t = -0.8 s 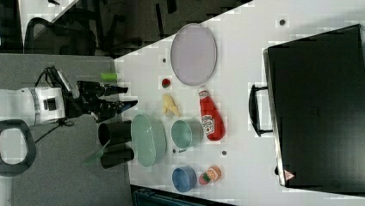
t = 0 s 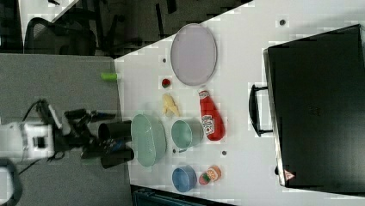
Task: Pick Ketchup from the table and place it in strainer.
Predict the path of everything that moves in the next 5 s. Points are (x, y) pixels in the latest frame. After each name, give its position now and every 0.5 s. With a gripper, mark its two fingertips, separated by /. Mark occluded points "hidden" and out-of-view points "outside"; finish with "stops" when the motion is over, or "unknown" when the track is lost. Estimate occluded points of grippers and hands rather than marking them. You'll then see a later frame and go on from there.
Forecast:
red ketchup bottle: (211, 116) (211, 116) (211, 116) (211, 116) (211, 116) (210, 115) (194, 119) (178, 123) (162, 128) (146, 133) (131, 139)
black robot gripper: (115, 116)/(125, 145) (145, 116)/(152, 133) (174, 117)/(179, 122) (195, 117)/(200, 118) (207, 118)/(213, 120) (214, 119)/(220, 120) (198, 123)/(204, 124) (182, 128)/(188, 129) (166, 133)/(171, 134) (150, 138)/(154, 139) (134, 142)/(137, 145)

